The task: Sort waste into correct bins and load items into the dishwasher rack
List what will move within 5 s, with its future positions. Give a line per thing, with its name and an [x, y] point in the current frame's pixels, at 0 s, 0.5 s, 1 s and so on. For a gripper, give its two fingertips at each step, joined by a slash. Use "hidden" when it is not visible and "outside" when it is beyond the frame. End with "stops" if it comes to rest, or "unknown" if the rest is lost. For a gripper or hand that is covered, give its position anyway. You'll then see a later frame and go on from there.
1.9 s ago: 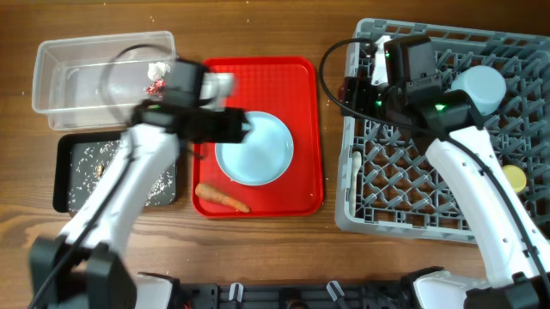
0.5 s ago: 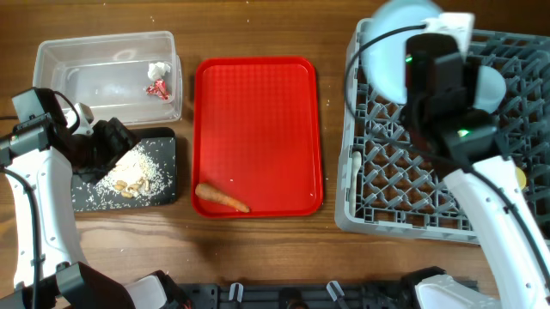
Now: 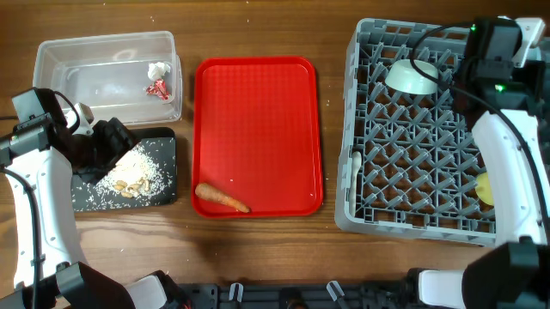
light blue plate: [531, 79] hidden hidden [448, 83] [448, 83] [448, 83] [448, 83] [448, 83] [448, 83] hidden [448, 83]
orange carrot: [220, 197] [220, 197] [220, 197] [220, 198] [223, 195] [228, 190] [194, 175] [137, 177] [107, 191] [103, 200] [102, 203]
robot's left gripper: [116, 162]/[139, 140] [115, 161]/[139, 139] [118, 161]/[142, 137] [195, 192]/[223, 169] [212, 199]/[234, 181] [218, 187]/[229, 178] [206, 175]/[213, 168] [92, 179]/[96, 169] [100, 196]/[109, 175] [177, 127]/[210, 121] [167, 153]/[213, 150]
robot's right gripper: [536, 74]/[537, 74] [459, 87]/[474, 84] [387, 90]/[435, 84] [366, 99]/[409, 91] [366, 101]/[409, 94] [367, 102]/[408, 96] [367, 103]/[408, 96] [367, 103]/[408, 96] [367, 103]/[408, 96] [359, 86]/[400, 85] [367, 128]/[409, 134]

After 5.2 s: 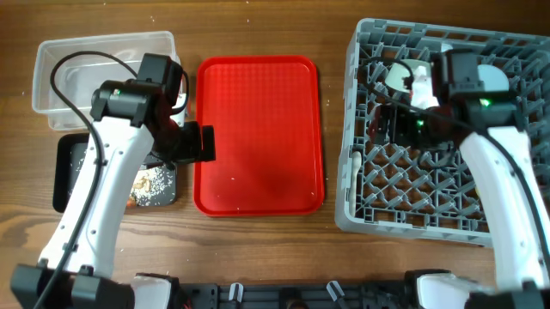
robot's left gripper: [165, 161]/[211, 156] [142, 183]/[190, 177] [143, 192]/[190, 186] [143, 192]/[190, 186] [143, 192]/[190, 186] [143, 192]/[190, 186] [143, 192]/[190, 186] [139, 195]/[187, 189] [149, 161]/[192, 161] [158, 160]/[204, 168] [164, 161]/[210, 172]
robot's right gripper: [372, 130]/[415, 137] [394, 164]/[441, 166] [394, 163]/[441, 166] [395, 147]/[447, 139] [383, 157]/[431, 147] [376, 164]/[422, 153] stops

